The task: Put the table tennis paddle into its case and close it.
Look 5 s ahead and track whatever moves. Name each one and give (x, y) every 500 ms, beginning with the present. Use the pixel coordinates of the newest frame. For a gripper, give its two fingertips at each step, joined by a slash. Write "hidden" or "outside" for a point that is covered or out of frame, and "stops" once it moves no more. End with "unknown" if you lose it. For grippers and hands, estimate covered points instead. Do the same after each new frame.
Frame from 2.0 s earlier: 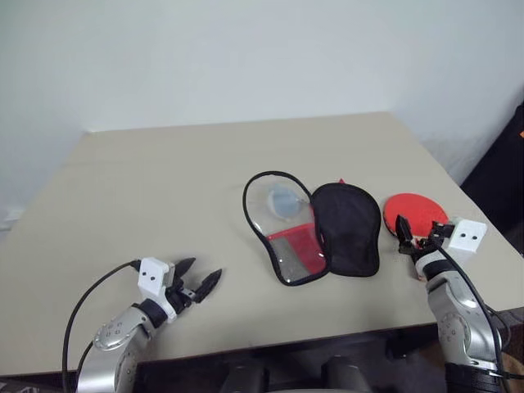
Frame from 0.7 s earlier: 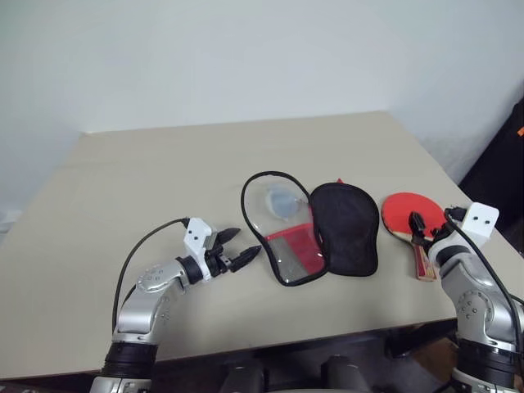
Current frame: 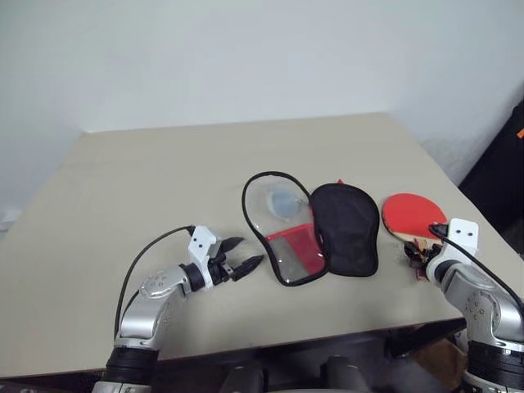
red table tennis paddle: (416, 228) (419, 228) (363, 200) (348, 210) (337, 219) (337, 220) (339, 221) stops
red and black paddle case: (311, 228) (311, 228) (308, 229) (305, 230) (303, 231) (307, 229) (318, 223) (328, 221) (337, 218) (339, 225) (343, 228)
left gripper: (244, 238)/(264, 255) (242, 237)/(263, 254) (242, 237)/(263, 254) (242, 236)/(263, 254) (242, 236)/(263, 254) (248, 232)/(268, 251) (264, 221)/(285, 239) (290, 225)/(311, 238) (317, 222)/(339, 233) (324, 232)/(337, 237) (332, 233)/(340, 235)
right gripper: (405, 244)/(433, 246) (413, 248)/(424, 249) (362, 224)/(373, 224) (349, 234)/(360, 233) (337, 242)/(350, 241) (353, 209)/(370, 213) (363, 183)/(383, 190) (379, 175)/(399, 187) (393, 169)/(412, 185) (397, 173)/(417, 190) (395, 174)/(417, 192)

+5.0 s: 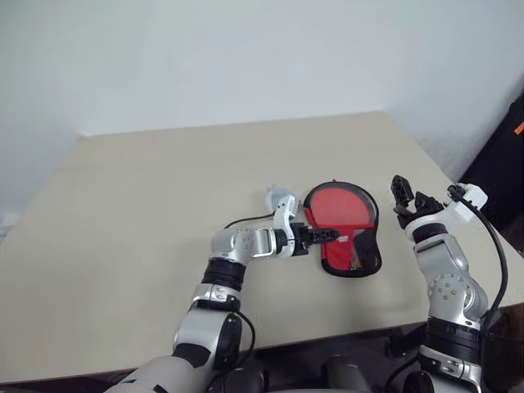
red table tennis paddle: (343, 222) (348, 221) (350, 220) (334, 227) (330, 259) (339, 272) (339, 271) (334, 266) stops
red and black paddle case: (343, 228) (350, 228) (353, 226) (336, 234) (332, 269) (340, 282) (341, 282) (336, 277) stops
blue and white plush keychain: (282, 201) (282, 202) (282, 202) (274, 203) (284, 210) (286, 224) (284, 225) (281, 226) stops
left gripper: (332, 233)/(340, 235) (344, 250)/(352, 254) (341, 256)/(346, 260) (318, 264)/(323, 267) (305, 304)/(310, 308) (317, 323)/(323, 327) (319, 320)/(326, 324) (306, 312)/(313, 314) (306, 292)/(314, 288) (286, 274)/(292, 277) (312, 238)/(330, 268)
right gripper: (395, 174)/(417, 192) (398, 179)/(419, 196) (400, 183)/(421, 201) (402, 186)/(424, 204) (395, 197)/(418, 214) (390, 205)/(413, 219) (388, 209)/(412, 223) (386, 204)/(410, 219) (387, 200)/(411, 214) (390, 196)/(413, 210) (386, 188)/(410, 201)

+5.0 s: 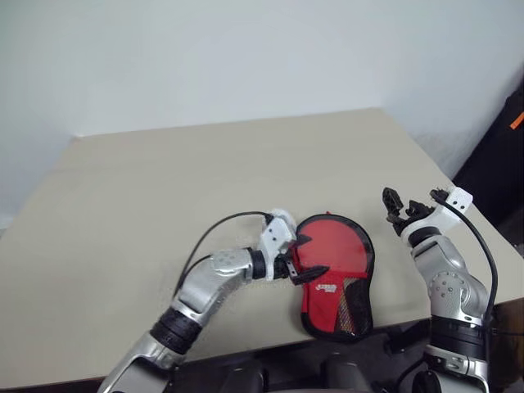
blue and white plush keychain: (279, 226) (280, 227) (280, 227) (279, 227) (279, 228) (278, 227) (283, 211) (318, 194) (366, 199) (396, 232) (411, 244)
left gripper: (312, 238)/(330, 268) (312, 251)/(328, 285) (312, 250)/(329, 282) (312, 249)/(330, 280) (312, 248)/(331, 278) (311, 248)/(330, 278) (310, 248)/(329, 278) (308, 246)/(327, 274) stops
right gripper: (386, 188)/(410, 201) (388, 181)/(413, 193) (348, 186)/(368, 195) (298, 200)/(311, 206) (265, 215)/(275, 214) (270, 226)/(276, 222) (278, 210)/(283, 206) (314, 194)/(319, 191) (362, 199)/(367, 196) (393, 233)/(395, 228) (408, 246)/(409, 239)

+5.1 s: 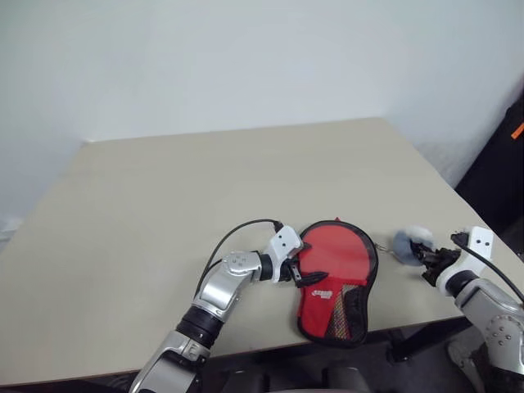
red table tennis paddle: (336, 270) (336, 270) (335, 274) (334, 277) stops
red and black paddle case: (335, 282) (335, 282) (334, 286) (333, 289) (332, 291) stops
blue and white plush keychain: (413, 246) (413, 281) (396, 305) (383, 320) (371, 342) (353, 365) (352, 316) (341, 291) (342, 296) (346, 307) (347, 308)
left gripper: (311, 246)/(329, 274) (312, 246)/(329, 274) (312, 247)/(330, 275) (313, 248)/(330, 276) (313, 248)/(331, 276) (313, 248)/(330, 276) (311, 248)/(329, 275) (308, 246)/(326, 273) (302, 244)/(321, 270) (290, 242)/(309, 262) (265, 223)/(283, 242)
right gripper: (411, 248)/(412, 242) (409, 282)/(411, 277) (393, 308)/(396, 302) (379, 326)/(383, 321) (368, 353)/(372, 347) (357, 376)/(360, 369) (350, 322)/(355, 316) (335, 289)/(343, 282) (330, 265)/(348, 254) (352, 226)/(369, 223) (376, 221)/(391, 219)

